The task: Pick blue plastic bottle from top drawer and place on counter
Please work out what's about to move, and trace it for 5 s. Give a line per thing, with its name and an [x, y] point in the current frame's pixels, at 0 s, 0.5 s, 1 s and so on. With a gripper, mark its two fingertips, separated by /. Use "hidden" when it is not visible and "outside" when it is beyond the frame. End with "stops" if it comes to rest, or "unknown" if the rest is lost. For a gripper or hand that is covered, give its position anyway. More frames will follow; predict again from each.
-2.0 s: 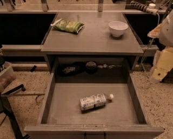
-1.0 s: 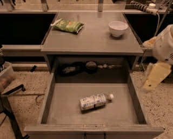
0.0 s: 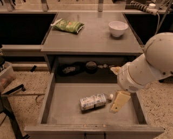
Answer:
plastic bottle with blue and white label: [95, 102] [95, 102] [95, 102] [95, 102] [95, 102] [95, 102] [95, 102] [95, 102] [95, 102] [96, 102] [93, 91]
robot gripper with tan fingers: [112, 112]/[111, 69] [110, 112]/[109, 70] [104, 113]/[104, 73] [96, 115]/[95, 78] [91, 115]/[89, 81] [88, 115]/[86, 83] [88, 115]/[88, 84] [88, 115]/[88, 88] [86, 110]/[87, 94] [86, 109]/[87, 95] [83, 96]/[83, 83]

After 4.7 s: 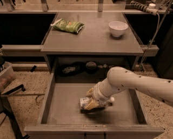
plastic bottle with blue and white label: [96, 103] [92, 85] [88, 67] [84, 58] [80, 49] [79, 41] [82, 34] [86, 32] [87, 39] [87, 45] [87, 45]
robot gripper with tan fingers: [86, 108]/[86, 95] [82, 90]/[82, 76] [77, 72]/[77, 58] [73, 63]/[73, 49] [69, 55]/[69, 40] [67, 46]/[68, 32] [70, 39]/[71, 27] [75, 36]/[76, 26] [77, 43]/[78, 33] [76, 48]/[78, 39] [76, 49]/[78, 39]

